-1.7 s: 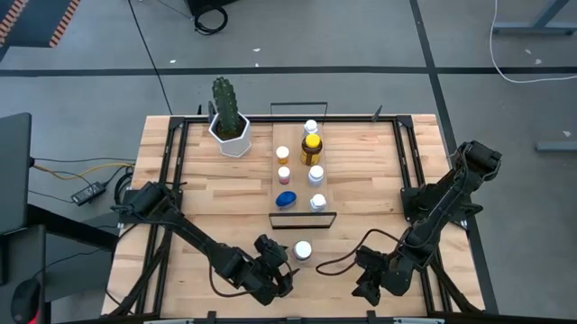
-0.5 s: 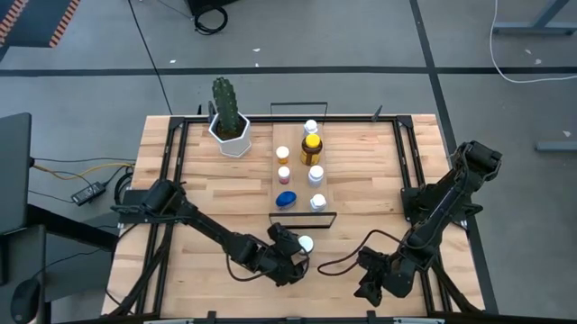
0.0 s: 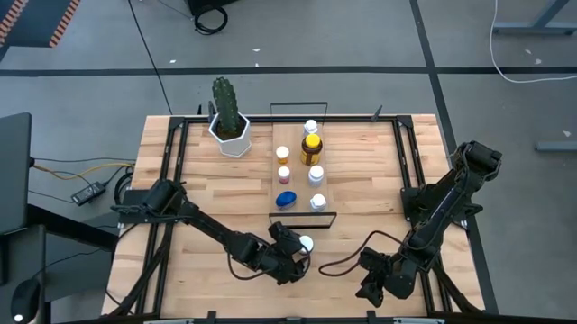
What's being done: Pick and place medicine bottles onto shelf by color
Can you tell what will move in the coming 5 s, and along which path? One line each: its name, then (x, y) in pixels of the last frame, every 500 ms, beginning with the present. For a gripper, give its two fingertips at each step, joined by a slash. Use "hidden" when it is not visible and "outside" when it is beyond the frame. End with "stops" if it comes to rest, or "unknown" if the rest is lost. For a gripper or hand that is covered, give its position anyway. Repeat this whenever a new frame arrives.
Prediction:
white-capped gray medicine bottle: (305, 247) (306, 249) (308, 252) (311, 246) (316, 236) (320, 225) (314, 191) (303, 150) (297, 124) (293, 114) (289, 120)
robot's left gripper: (300, 235)/(310, 256) (301, 237)/(309, 254) (306, 241)/(314, 259) (317, 244)/(323, 265) (318, 233)/(324, 255) (317, 221)/(325, 241) (313, 179)/(323, 197) (299, 145)/(309, 163) (291, 114)/(300, 130) (291, 109)/(299, 124) (285, 114)/(294, 127)
robot's right gripper: (357, 296)/(362, 285) (357, 296)/(362, 285) (357, 296)/(362, 285) (357, 295)/(362, 285) (362, 298)/(367, 288) (378, 259)/(382, 250) (378, 253)/(382, 244) (378, 249)/(382, 240) stops

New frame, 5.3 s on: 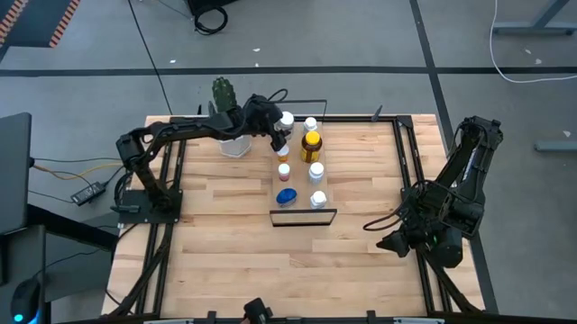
robot's left gripper: (282, 119)/(290, 131) (279, 120)/(287, 132) (281, 121)/(290, 133) (282, 123)/(291, 134) (281, 123)/(291, 137) (280, 120)/(291, 135) (274, 121)/(285, 137) (273, 131)/(284, 148) (267, 158)/(273, 168) (240, 173)/(241, 173) (236, 165)/(236, 165)
robot's right gripper: (377, 245)/(383, 239) (375, 242)/(382, 237) (375, 242)/(382, 238) (375, 243)/(382, 238) (375, 243)/(382, 238) (375, 243)/(382, 238) (374, 240)/(380, 235) (372, 233)/(378, 227) (367, 205)/(372, 200) (378, 166)/(378, 166) (377, 171)/(377, 171)

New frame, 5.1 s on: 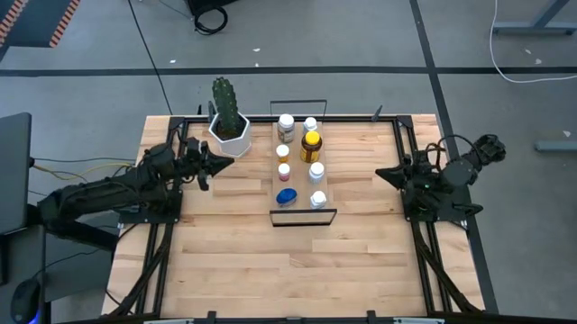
robot's left gripper: (235, 161)/(235, 161) (233, 153)/(233, 153) (233, 165)/(233, 165) (235, 174)/(235, 174) stops
robot's right gripper: (375, 171)/(375, 171) (360, 174)/(360, 174) (358, 174)/(358, 174) (354, 176)/(354, 176) (353, 180)/(353, 180) stops

